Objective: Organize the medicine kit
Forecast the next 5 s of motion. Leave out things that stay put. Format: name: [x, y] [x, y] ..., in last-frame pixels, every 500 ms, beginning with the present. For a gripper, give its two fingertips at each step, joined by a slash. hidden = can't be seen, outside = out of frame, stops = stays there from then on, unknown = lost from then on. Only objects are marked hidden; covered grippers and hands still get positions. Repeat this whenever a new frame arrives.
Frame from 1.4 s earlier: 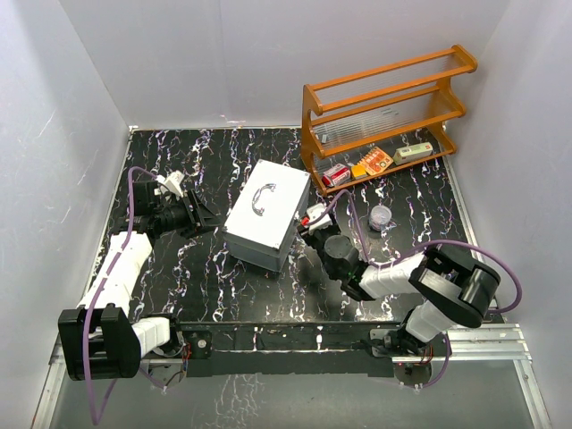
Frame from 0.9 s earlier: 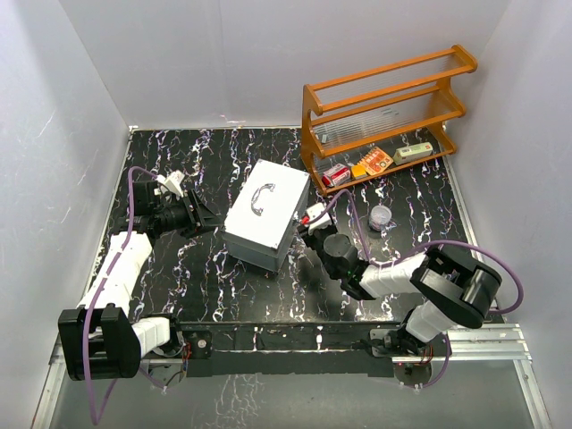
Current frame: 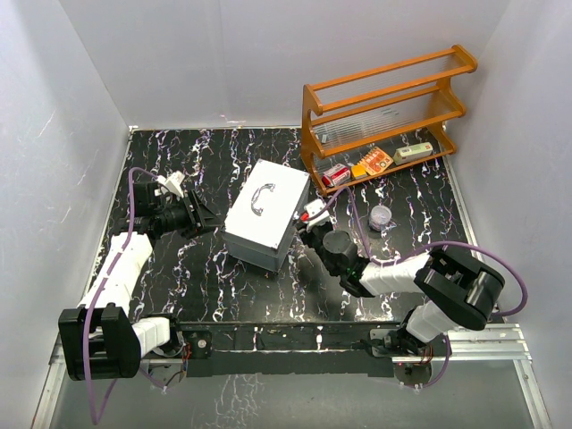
silver metal medicine case: [266, 215] [266, 215] [265, 215] [265, 215] [260, 215] [252, 215] [247, 215] [242, 213] [238, 211] stops
robot's left gripper: [214, 227]/[223, 221] [215, 227]/[224, 221] [214, 227]/[225, 220] [214, 220]/[226, 212] [218, 223]/[228, 215] [184, 213]/[206, 201] [156, 217]/[187, 204] [160, 225]/[191, 215] [159, 221]/[191, 214] [146, 223]/[177, 214] [143, 233]/[176, 226]
robot's right gripper: [299, 217]/[310, 211] [297, 214]/[309, 208] [301, 210]/[316, 205] [308, 217]/[324, 218] [296, 221]/[308, 222] [283, 223]/[295, 225] [261, 246]/[276, 248] [244, 236]/[261, 236] [276, 225]/[303, 222] [366, 204]/[404, 204] [381, 205]/[420, 205]

